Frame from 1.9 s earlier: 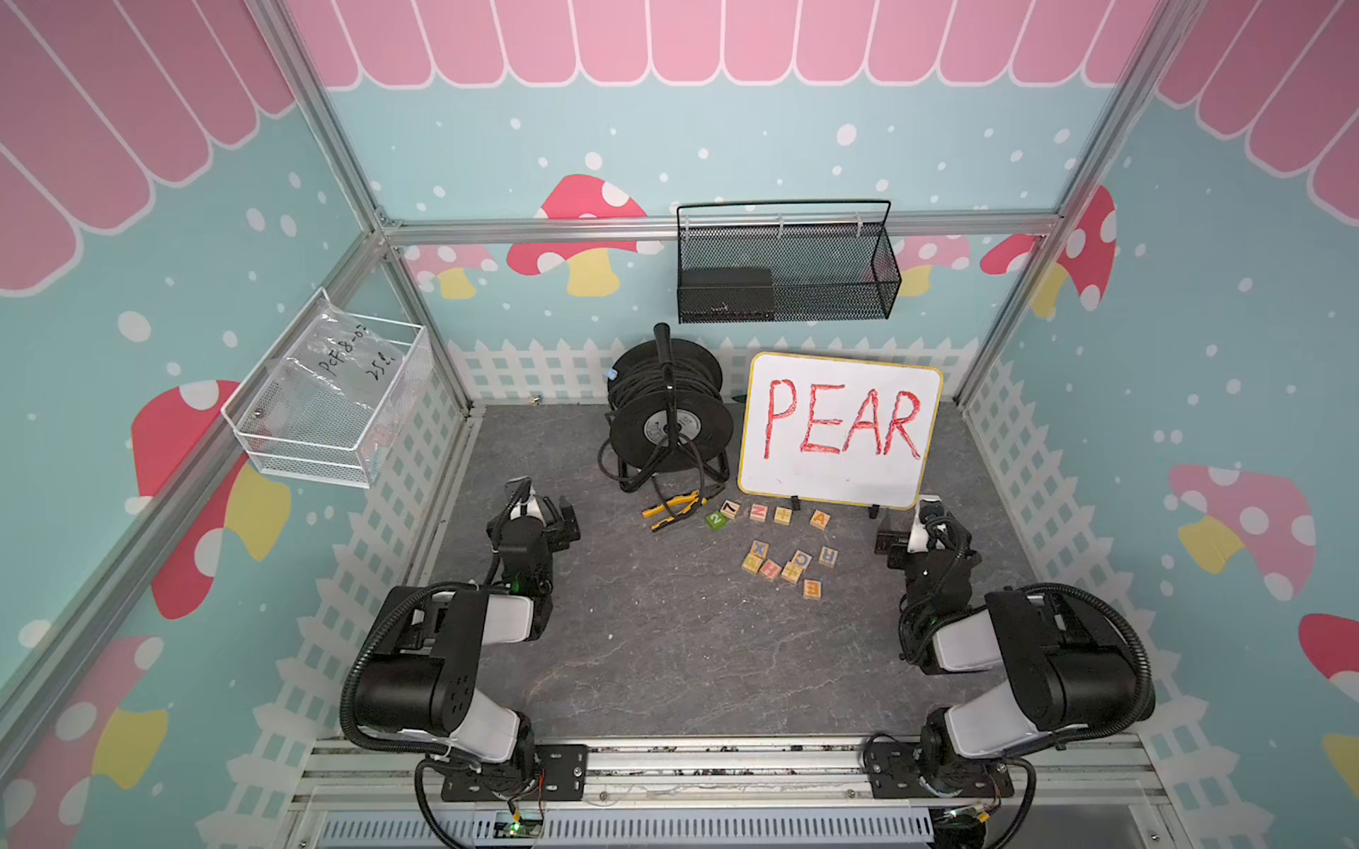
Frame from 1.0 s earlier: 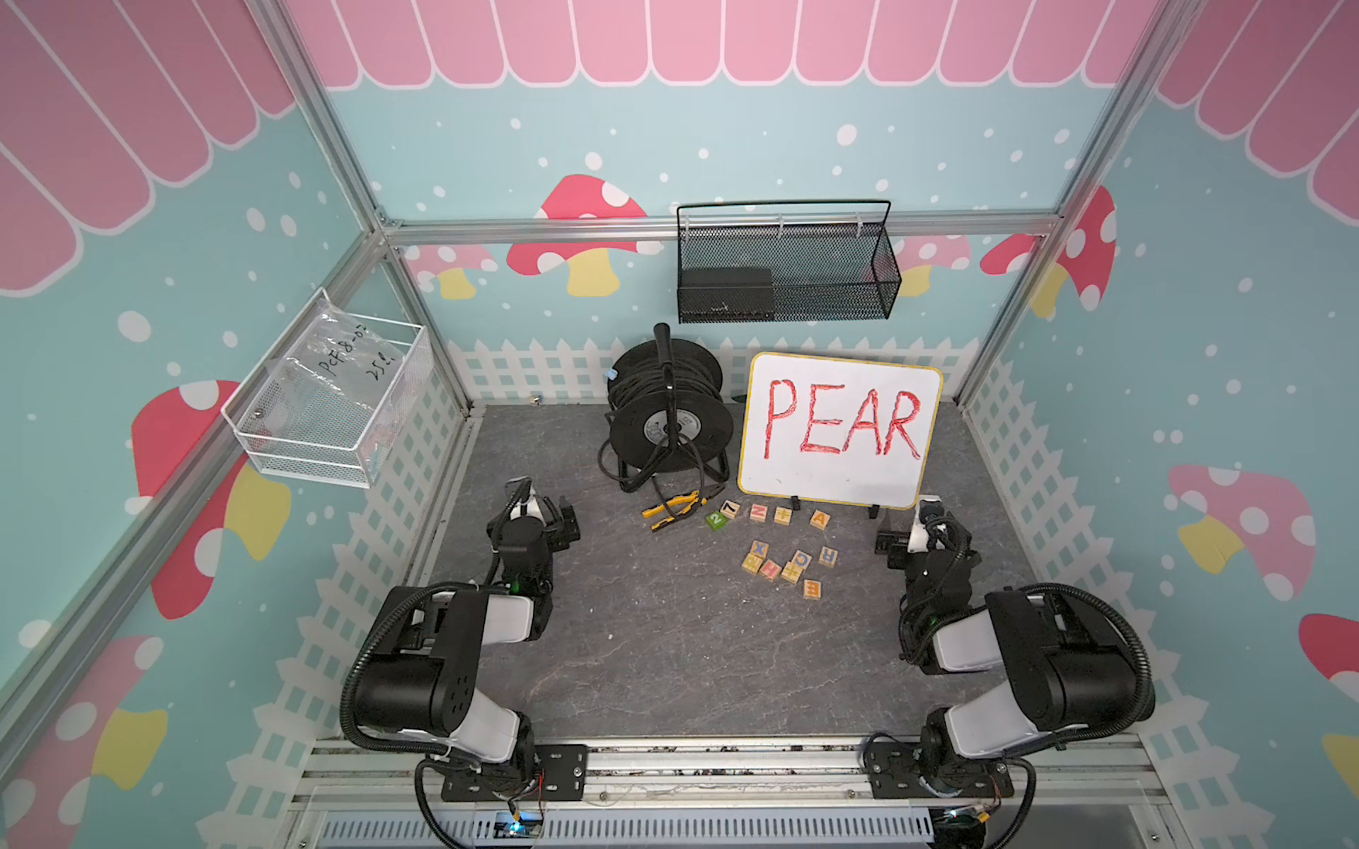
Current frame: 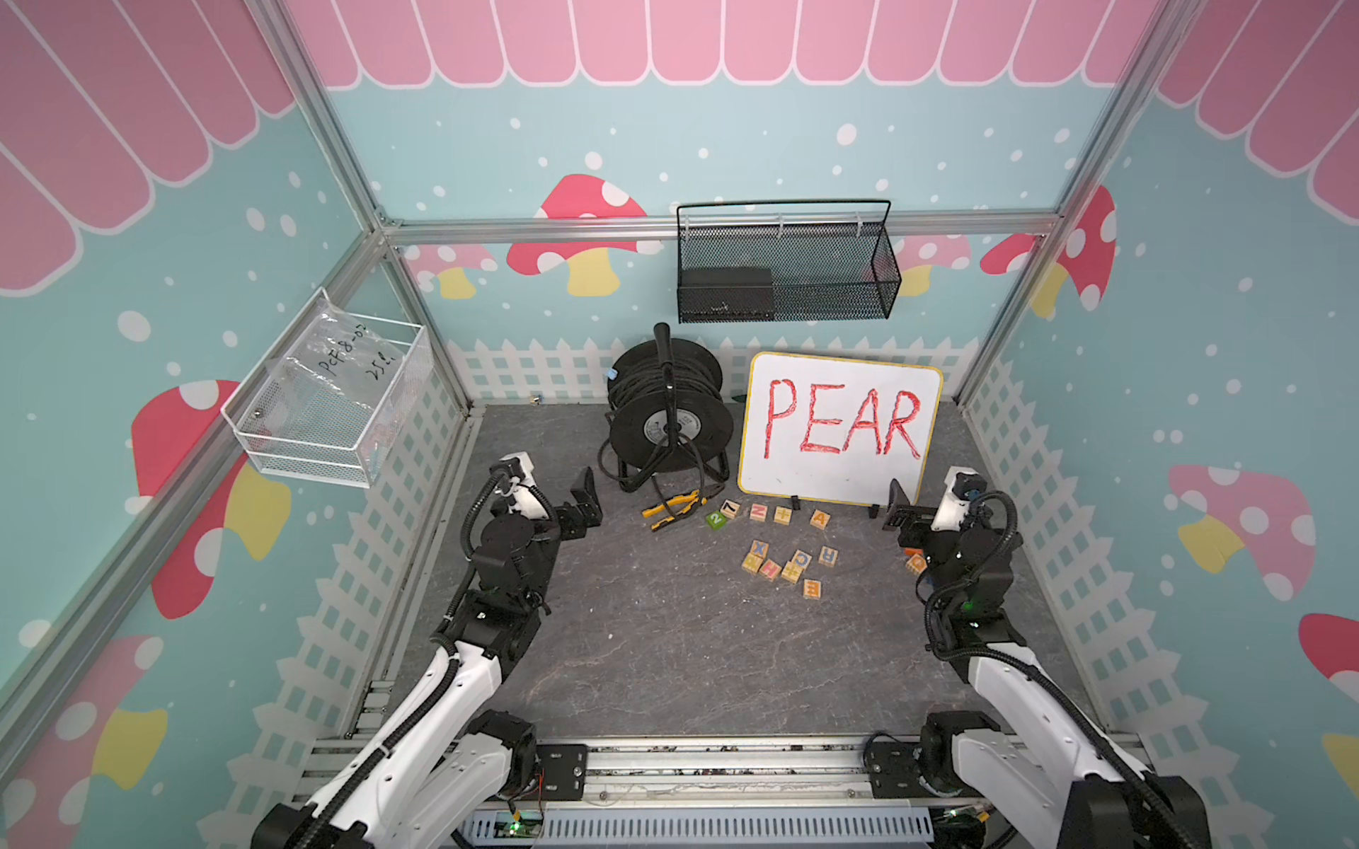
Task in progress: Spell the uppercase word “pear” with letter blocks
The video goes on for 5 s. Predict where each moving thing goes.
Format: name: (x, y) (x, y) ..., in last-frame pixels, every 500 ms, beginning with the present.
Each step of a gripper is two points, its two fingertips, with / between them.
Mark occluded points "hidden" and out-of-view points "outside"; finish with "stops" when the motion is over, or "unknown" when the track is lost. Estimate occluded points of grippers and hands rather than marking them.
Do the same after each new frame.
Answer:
left gripper: (533, 465)/(588, 469) (630, 529)/(664, 530) (702, 580)/(723, 564) (723, 596)/(742, 556) (719, 585)/(738, 544) (716, 573)/(735, 533) (677, 537)/(694, 497) (672, 532)/(688, 494) (697, 560)/(719, 527) (712, 578)/(738, 549) (716, 585)/(743, 559)
right gripper: (894, 480)/(947, 478) (837, 534)/(870, 558) (791, 574)/(815, 614) (791, 579)/(819, 608) (835, 564)/(861, 567) (879, 548)/(903, 526) (861, 552)/(881, 521) (841, 567)/(858, 535) (842, 572)/(856, 541) (863, 574)/(878, 543) (893, 577)/(911, 545)

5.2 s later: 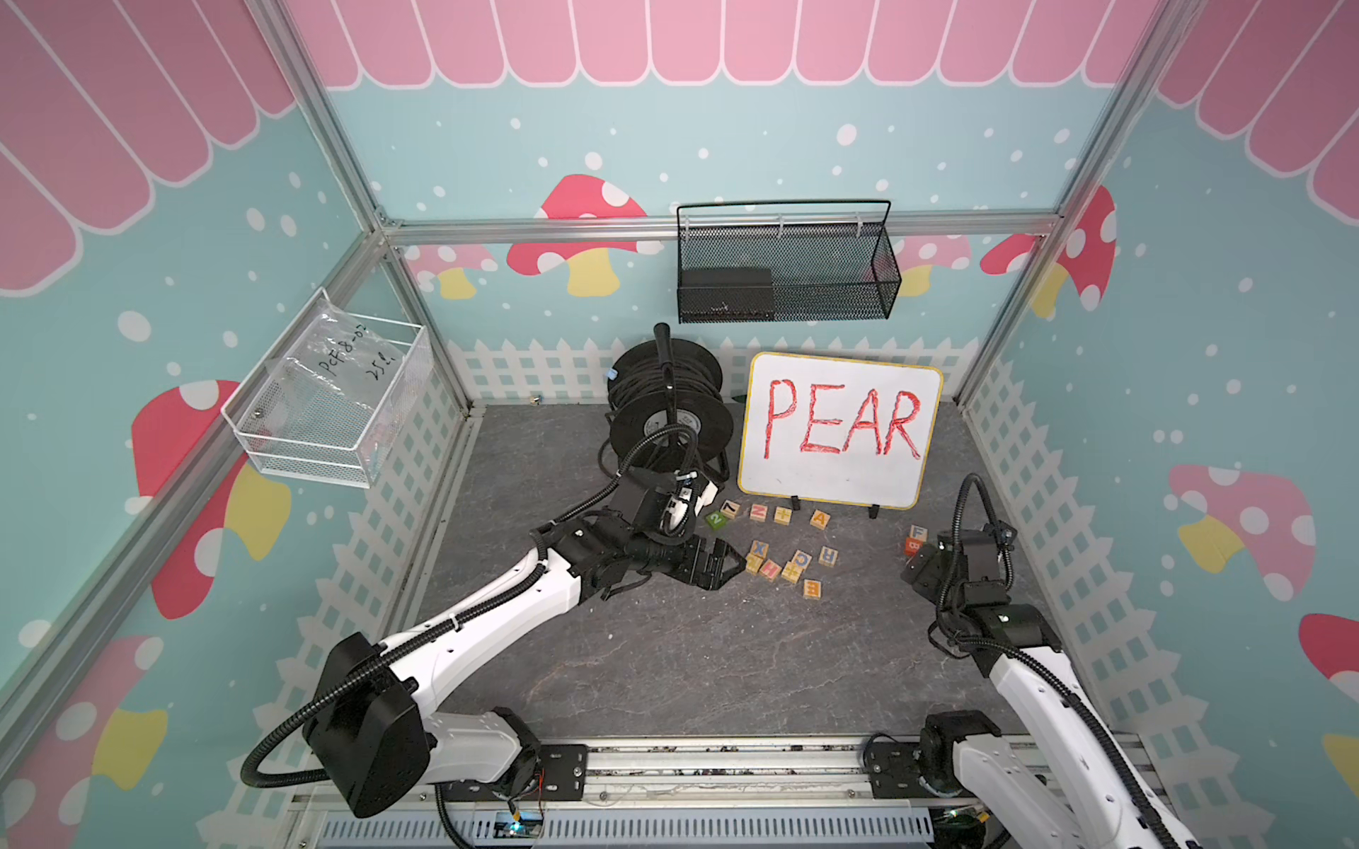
left gripper: (718, 588)/(745, 562) (703, 569)/(726, 541) (696, 558)/(717, 529) (696, 559)/(715, 529) (700, 566)/(712, 531) (740, 583)/(751, 545) (767, 580)/(777, 549) (769, 577)/(778, 549) (756, 577)/(767, 552) stops
right gripper: (903, 577)/(922, 545) (898, 565)/(913, 533) (879, 554)/(895, 522) (848, 555)/(855, 521) (814, 561)/(813, 529) (840, 573)/(835, 533) (847, 588)/(839, 543) stops

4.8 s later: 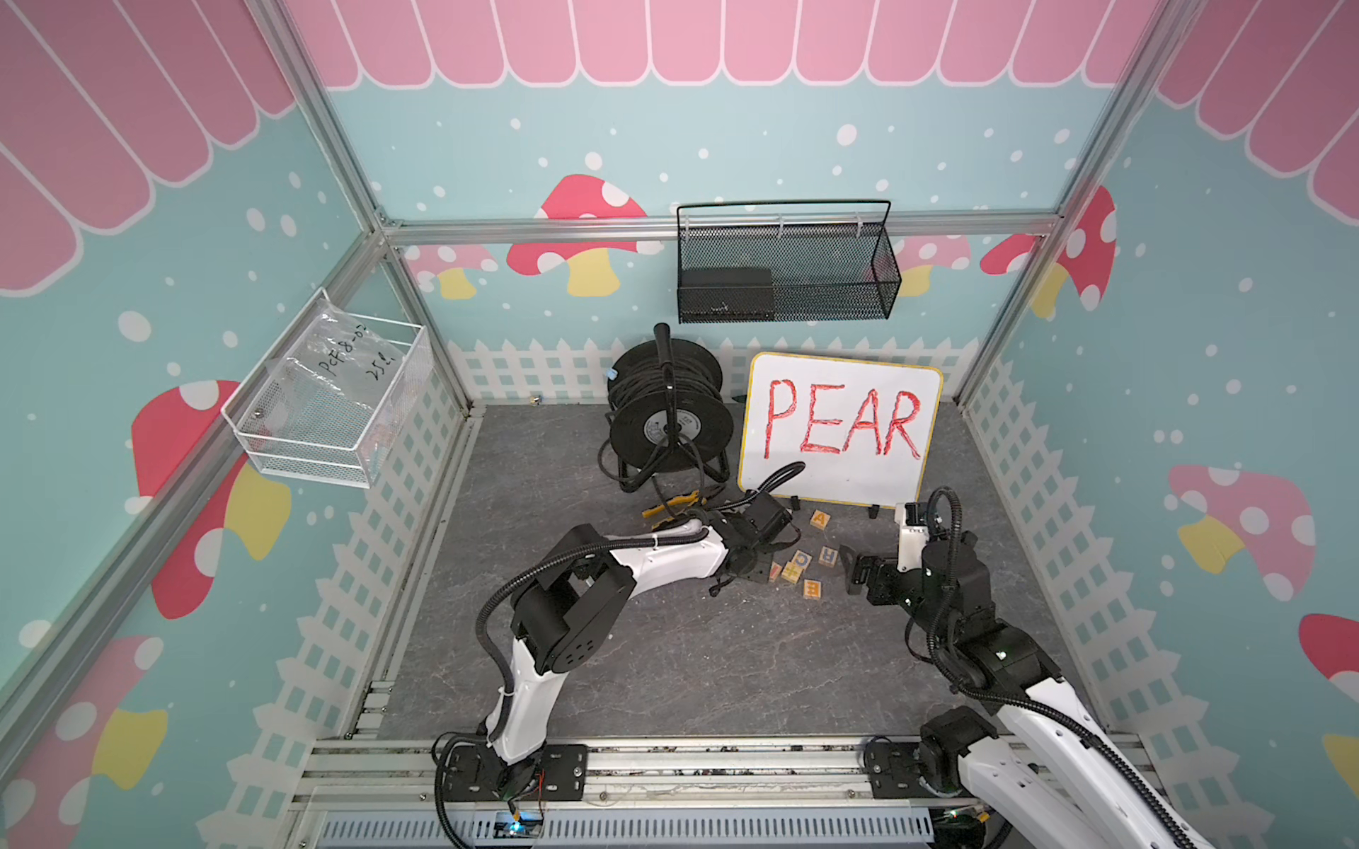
left gripper: (750, 577)/(760, 554) (751, 580)/(760, 561) (748, 600)/(757, 583) (737, 640)/(746, 623) (723, 663)/(734, 646) (716, 657)/(727, 640) (732, 645)/(742, 628) (745, 641)/(752, 624) (743, 637)/(750, 620) (740, 635)/(746, 618) (730, 640)/(736, 623)

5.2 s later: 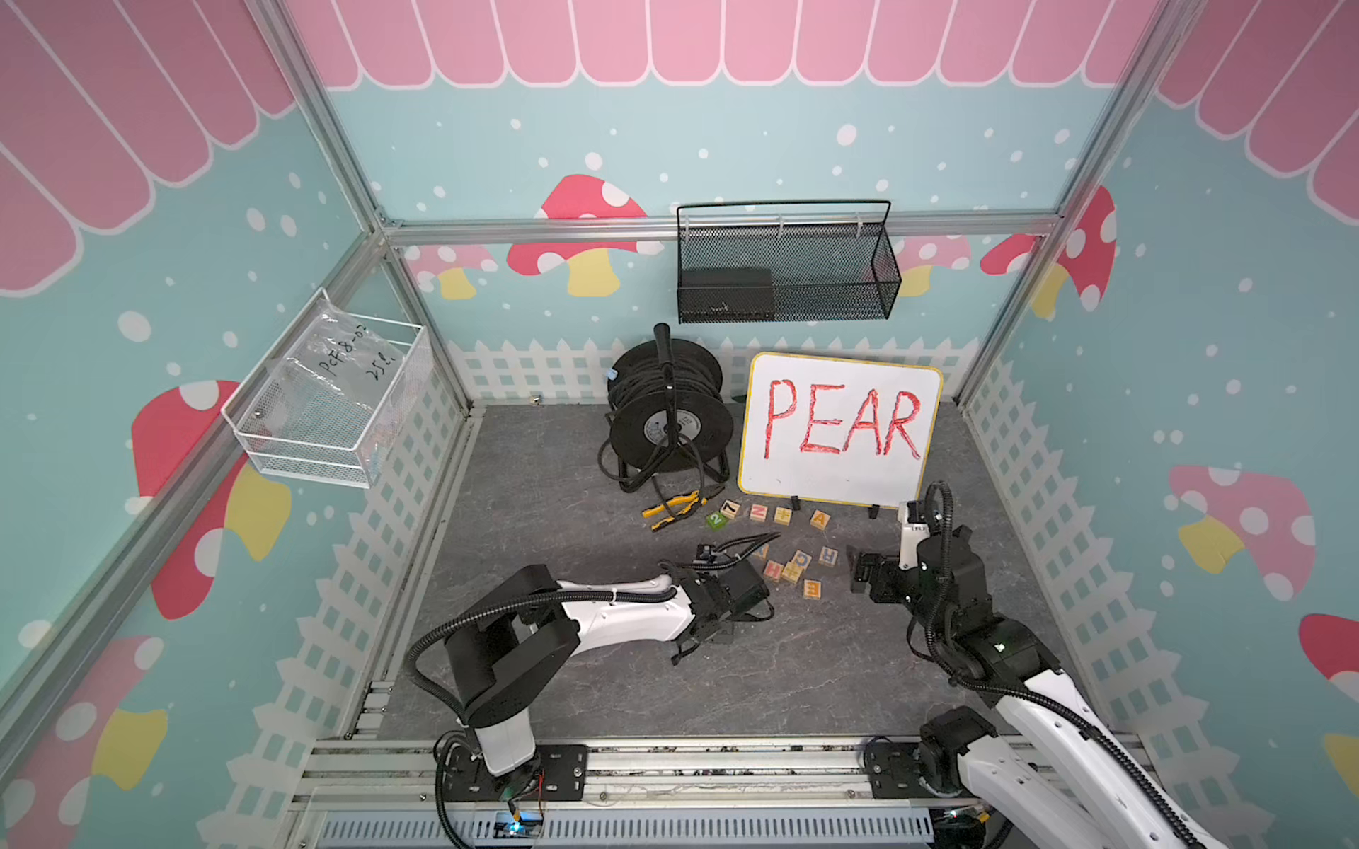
left gripper: (724, 643)/(730, 626) (720, 644)/(727, 627) (717, 623)/(728, 601) (678, 556)/(686, 515) (655, 549)/(666, 504) (642, 545)/(655, 500) (638, 541)/(653, 500) (644, 542)/(660, 504) (654, 546)/(672, 509) stops
right gripper: (852, 592)/(847, 548) (851, 592)/(847, 547) (846, 588)/(843, 545) (833, 584)/(838, 546) (817, 593)/(824, 558) (807, 598)/(813, 567) (800, 604)/(804, 578) (795, 601)/(799, 582) (779, 608)/(779, 591) (756, 626)/(748, 607) (740, 643)/(727, 623)

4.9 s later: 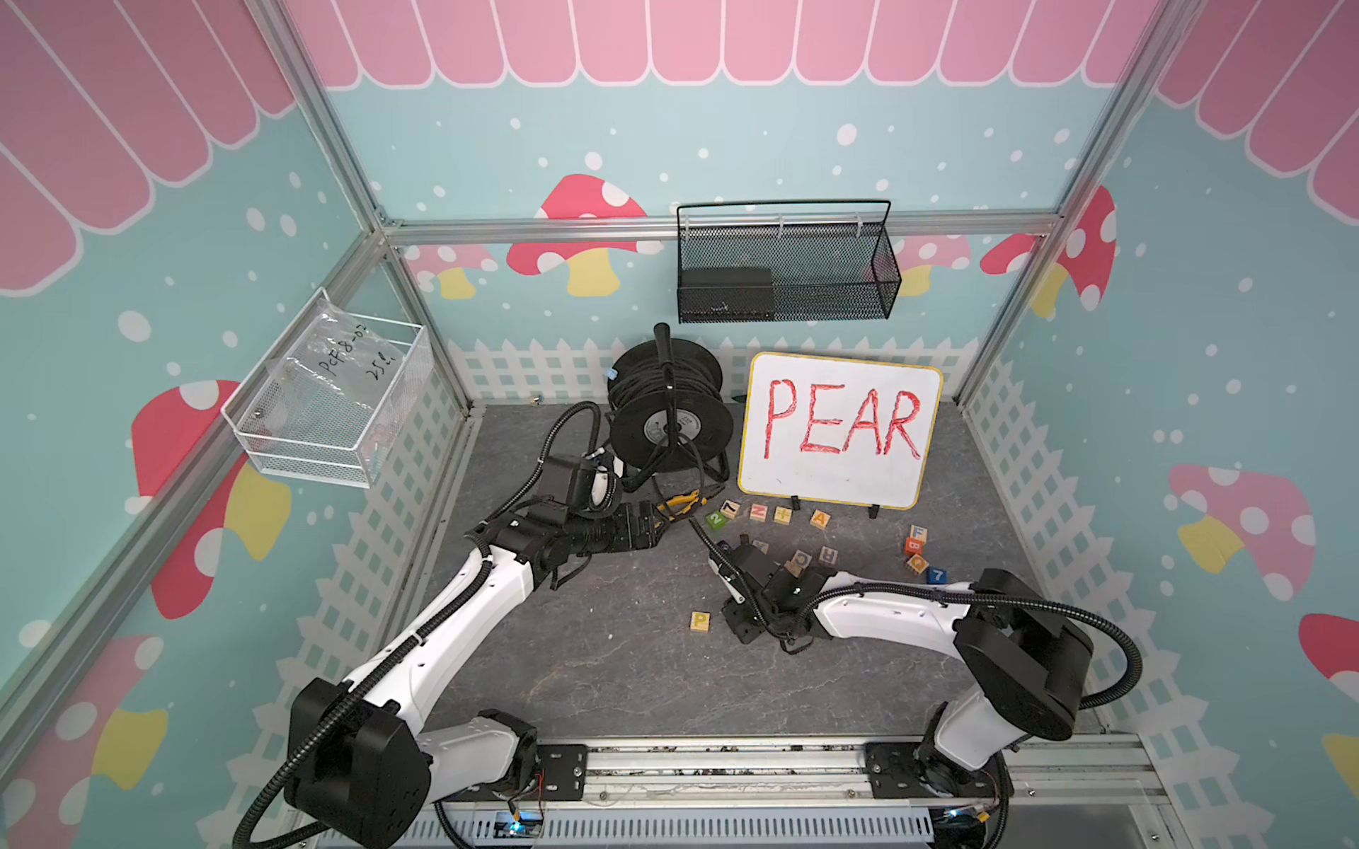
right gripper: (741, 641)/(728, 622) (735, 647)/(723, 628) (734, 653)/(722, 634) (744, 645)/(731, 617) (744, 635)/(730, 603) (741, 614)/(731, 582) (727, 610)/(726, 580) (718, 611)/(718, 586) (714, 615)/(713, 592) (711, 621)/(709, 599) (708, 628)/(705, 607)

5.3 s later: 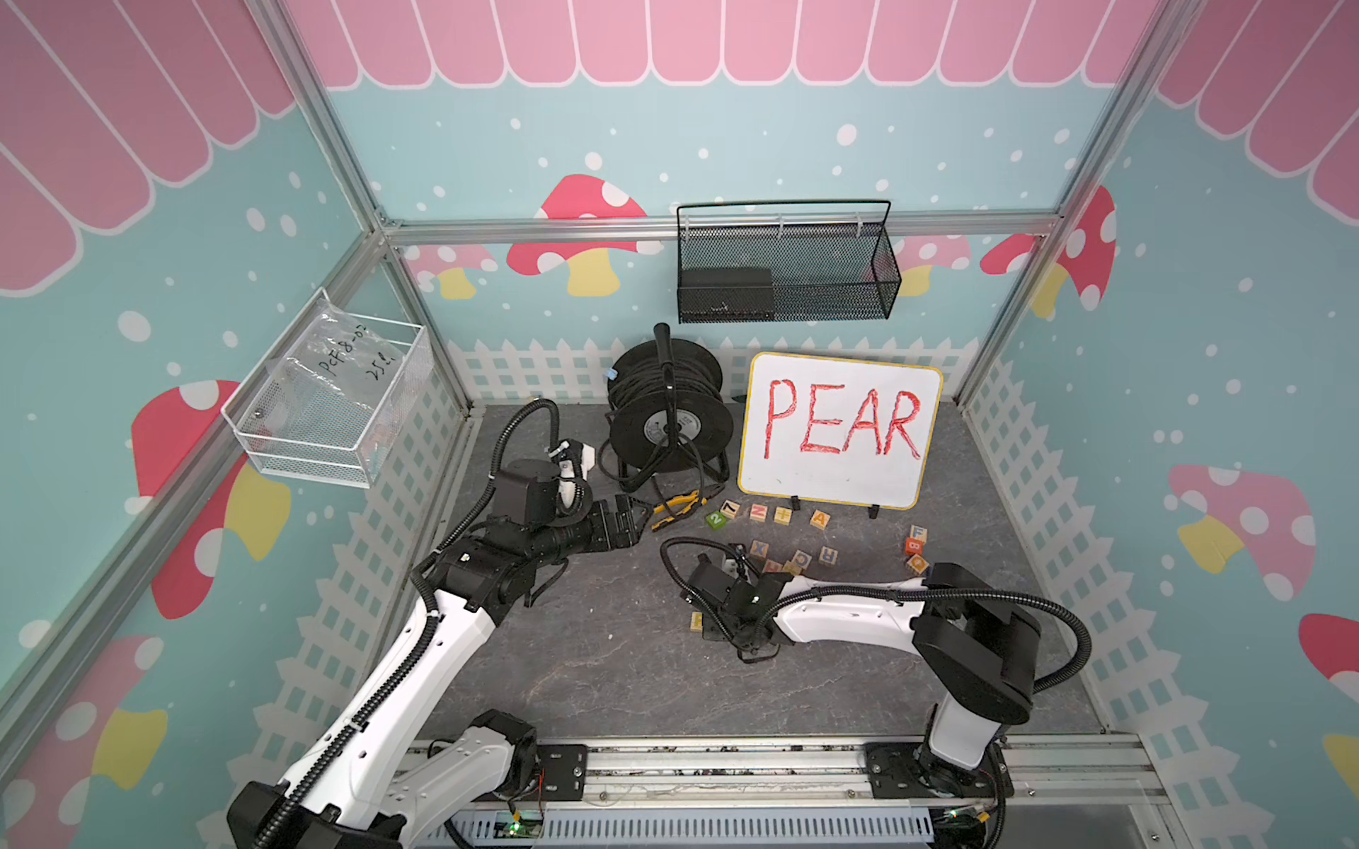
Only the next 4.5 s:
right gripper: (707, 633)/(703, 611) (708, 636)/(704, 614) (710, 637)/(707, 613) (719, 640)/(716, 614) (728, 649)/(726, 624) (731, 646)/(728, 624) (733, 643)/(730, 624) (726, 642)/(724, 623) (725, 638)/(722, 619) (758, 597)/(755, 578)

